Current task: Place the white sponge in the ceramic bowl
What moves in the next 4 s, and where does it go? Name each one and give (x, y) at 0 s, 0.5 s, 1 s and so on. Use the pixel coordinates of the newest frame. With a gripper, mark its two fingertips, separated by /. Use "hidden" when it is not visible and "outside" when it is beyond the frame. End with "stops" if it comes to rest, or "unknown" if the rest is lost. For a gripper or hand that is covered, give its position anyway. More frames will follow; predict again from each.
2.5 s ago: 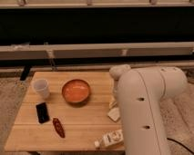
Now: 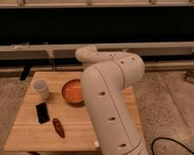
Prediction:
robot's right gripper: (95, 94)/(96, 93) (88, 92)/(89, 92) (87, 91)/(88, 90) (83, 83)/(84, 82) (79, 74)/(79, 73) (78, 73)/(79, 72) (82, 77)/(83, 76) (81, 79)/(83, 78) (77, 82)/(85, 76)

